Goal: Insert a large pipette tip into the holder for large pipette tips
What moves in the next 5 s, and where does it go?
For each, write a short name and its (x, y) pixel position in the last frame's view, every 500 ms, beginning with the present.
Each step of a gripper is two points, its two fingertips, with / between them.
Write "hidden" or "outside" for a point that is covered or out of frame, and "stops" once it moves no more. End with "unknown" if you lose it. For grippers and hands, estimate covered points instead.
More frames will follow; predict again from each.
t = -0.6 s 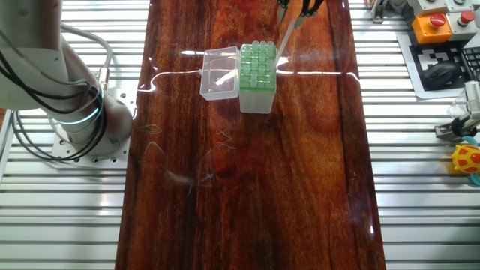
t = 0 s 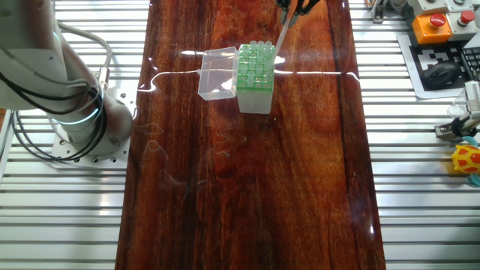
large translucent pipette tip: (281, 38) (282, 31) (283, 28) (279, 28) (279, 28) (280, 28) (282, 29) (282, 29) (283, 32) (284, 35) (284, 36)

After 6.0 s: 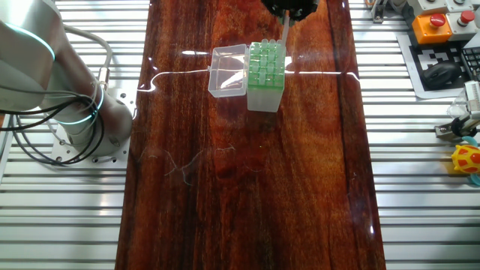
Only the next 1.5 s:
large translucent pipette tip: (284, 37) (283, 41) (277, 59) (277, 59)
gripper: (284, 23)/(289, 24) (284, 23)/(289, 24) (278, 21)/(295, 25) (274, 19)/(300, 25)

